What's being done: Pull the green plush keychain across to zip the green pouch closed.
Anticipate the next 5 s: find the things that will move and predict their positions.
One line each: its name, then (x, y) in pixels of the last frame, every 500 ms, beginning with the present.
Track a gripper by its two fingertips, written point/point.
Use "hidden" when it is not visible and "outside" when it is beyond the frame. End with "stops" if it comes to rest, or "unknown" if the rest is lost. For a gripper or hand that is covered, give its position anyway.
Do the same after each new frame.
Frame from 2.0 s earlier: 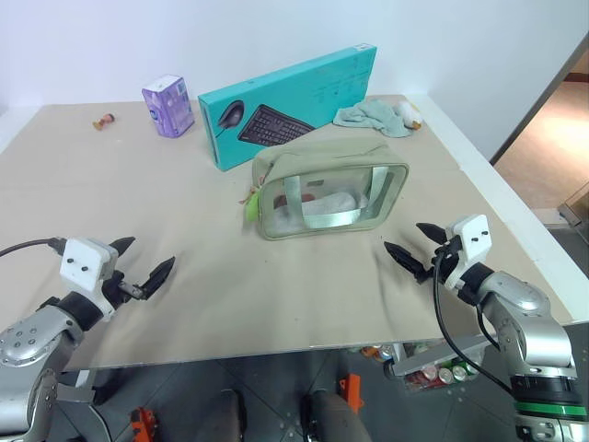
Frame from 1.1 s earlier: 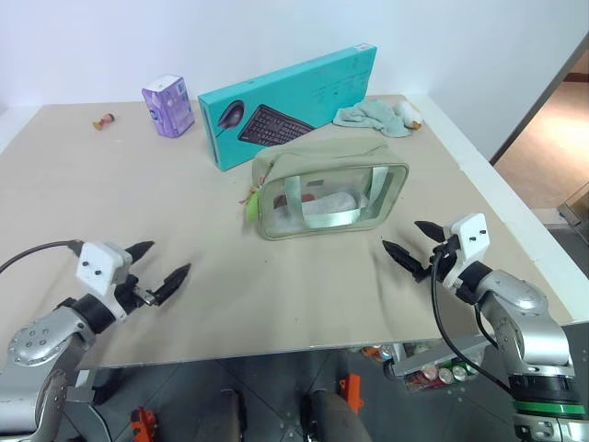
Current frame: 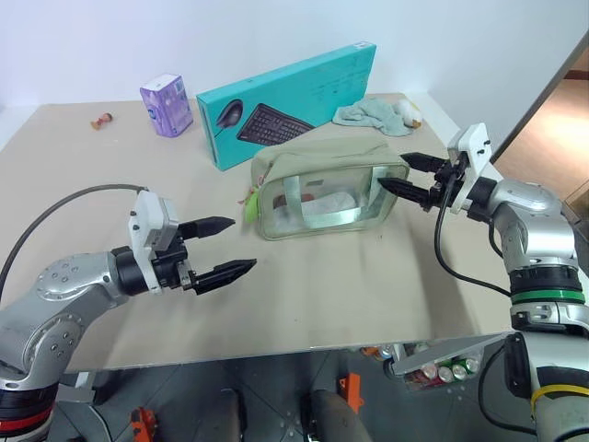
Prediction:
green pouch with clear window: (328, 188) (321, 187) (265, 189) (265, 193) (265, 197) (263, 205) stops
green plush keychain: (252, 206) (245, 200) (183, 205) (184, 208) (184, 211) (183, 222) (182, 230) (181, 231) (180, 232) (179, 230) (177, 224)
left gripper: (236, 221)/(258, 261) (230, 223)/(253, 261) (197, 223)/(225, 254) (198, 223)/(226, 254) (199, 223)/(227, 255) (200, 223)/(228, 255) (193, 227)/(223, 258) (184, 219)/(215, 248) (152, 207)/(186, 231) (147, 223)/(176, 237) (168, 228)/(178, 235)
right gripper: (399, 156)/(377, 180) (388, 164)/(379, 170) (335, 163)/(326, 172) (335, 169)/(325, 178) (334, 174)/(325, 184) (333, 180)/(324, 190) stops

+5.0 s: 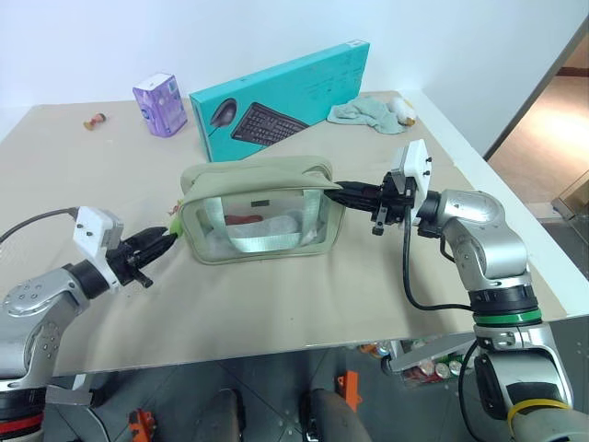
green plush keychain: (177, 224) (177, 214) (177, 213) (166, 180) (205, 156) (214, 152) (220, 141) (237, 154) (253, 168) (246, 168) (247, 171)
left gripper: (168, 228)/(178, 235) (168, 222)/(178, 229) (170, 223)/(174, 226) (156, 192)/(160, 195) (202, 162)/(207, 166) (224, 146)/(230, 152) (231, 124)/(236, 131) (251, 137)/(256, 145) (271, 150)/(276, 159) (224, 161)/(247, 206) (169, 185)/(200, 213)

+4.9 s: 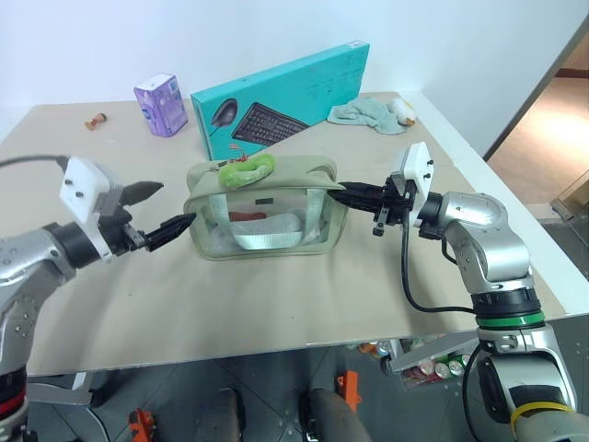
green pouch with clear window: (266, 206) (266, 206) (271, 207) (279, 208) (283, 208) (283, 208) (283, 208) (290, 205) stops
green plush keychain: (247, 171) (247, 171) (254, 167) (264, 169) (270, 170) (269, 168) (274, 143) (292, 121) (333, 114) (390, 144) (410, 180)
left gripper: (165, 184)/(196, 214) (185, 188)/(215, 213) (203, 194)/(215, 202) (214, 197)/(222, 202) (218, 197)/(228, 202) (219, 197)/(228, 202) (219, 197)/(227, 202) (226, 195)/(235, 199) stops
right gripper: (335, 182)/(327, 192) (335, 182)/(326, 192) (340, 181)/(327, 202) (302, 150)/(288, 197) (278, 137)/(262, 190) (265, 155)/(257, 177) (279, 134)/(273, 145) (297, 101)/(289, 114) (338, 93)/(329, 105) (393, 125)/(386, 135) (412, 166)/(407, 174)

